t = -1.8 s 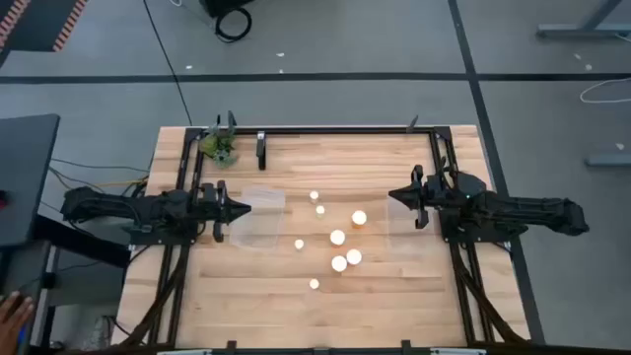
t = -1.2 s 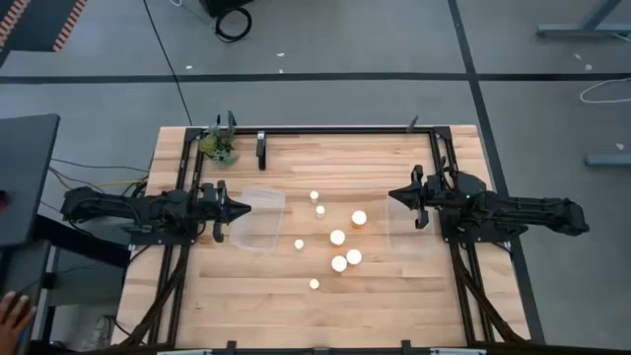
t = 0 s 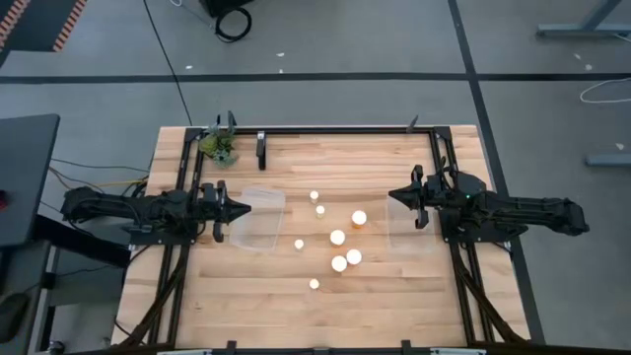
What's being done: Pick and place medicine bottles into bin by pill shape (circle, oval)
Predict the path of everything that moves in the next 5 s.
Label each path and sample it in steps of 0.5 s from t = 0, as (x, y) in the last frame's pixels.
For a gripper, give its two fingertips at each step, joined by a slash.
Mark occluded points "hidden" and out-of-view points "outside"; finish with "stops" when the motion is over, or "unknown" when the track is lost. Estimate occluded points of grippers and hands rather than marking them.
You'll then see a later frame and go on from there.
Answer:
robot's left gripper: (252, 208)/(252, 210) (252, 209)/(252, 210) (250, 228)/(250, 229) (252, 233)/(252, 234) (256, 218)/(255, 219) (260, 219)/(260, 220) (269, 226)/(269, 227) (287, 224)/(288, 226) (298, 234)/(298, 239) (304, 239)/(305, 249) (305, 242)/(305, 256)

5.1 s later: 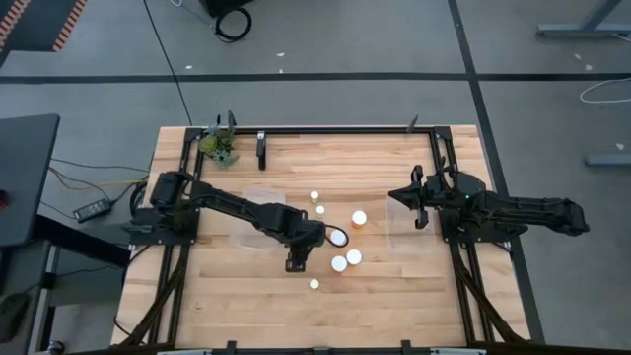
robot's left gripper: (305, 242)/(304, 256) (301, 242)/(300, 254) (301, 244)/(300, 252) (300, 243)/(299, 251) (299, 235)/(298, 242) (293, 223)/(293, 230) (282, 210)/(283, 218) (267, 204)/(268, 211) (260, 201)/(262, 208) stops

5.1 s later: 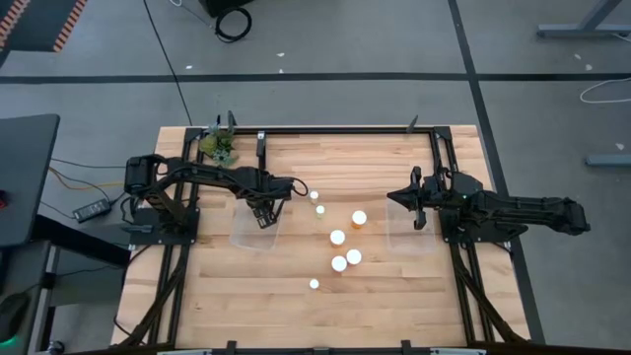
robot's left gripper: (259, 200)/(263, 208) (260, 196)/(263, 205) (267, 191)/(270, 200) (278, 193)/(280, 201) (282, 197)/(284, 205) (291, 212)/(292, 219) (314, 202)/(315, 210) (322, 201)/(323, 211) (333, 199)/(335, 210) (324, 206)/(325, 216) (323, 208)/(324, 215)

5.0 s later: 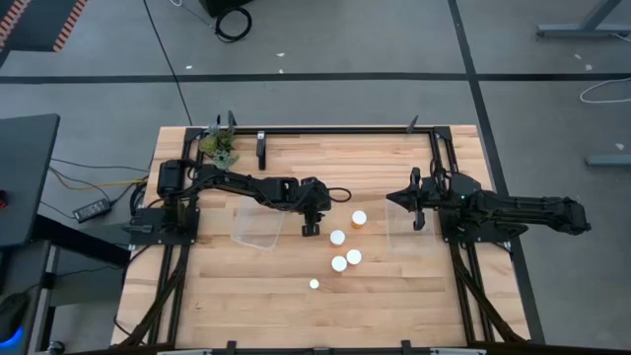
robot's left gripper: (323, 208)/(324, 215) (319, 211)/(319, 218) (306, 212)/(307, 219) (292, 212)/(292, 220) (278, 204)/(279, 211) (268, 208)/(270, 215) (265, 223)/(267, 230) (265, 228)/(266, 237) (265, 227)/(266, 239) (268, 225)/(268, 238) (279, 211)/(280, 223)

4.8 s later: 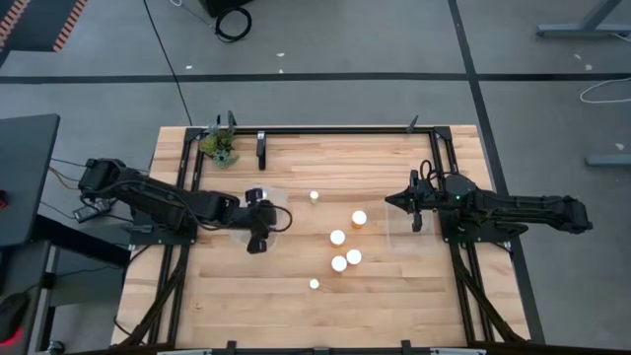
small white medicine bottle: (314, 197) (314, 197) (314, 197) (314, 197) (314, 197) (314, 197) (314, 197) (314, 194) (296, 205) (286, 211) hidden
robot's left gripper: (274, 216)/(275, 228) (285, 207)/(288, 217) (297, 201)/(301, 210) (305, 196)/(308, 207) (306, 189)/(309, 200) (311, 192)/(314, 203) (315, 192)/(317, 201) (314, 193)/(315, 200) (295, 206)/(296, 214) (280, 206)/(282, 215) (270, 208)/(272, 216)

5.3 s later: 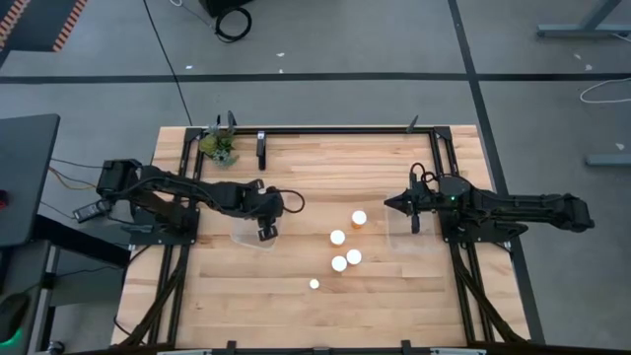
robot's left gripper: (273, 208)/(275, 215) (276, 204)/(279, 211) (275, 207)/(278, 215) (272, 205)/(276, 216) (275, 205)/(278, 216) (290, 224)/(291, 235) (295, 251)/(295, 262) (301, 265)/(301, 276) (308, 278)/(306, 290) (316, 276)/(313, 290) (317, 278)/(315, 288)

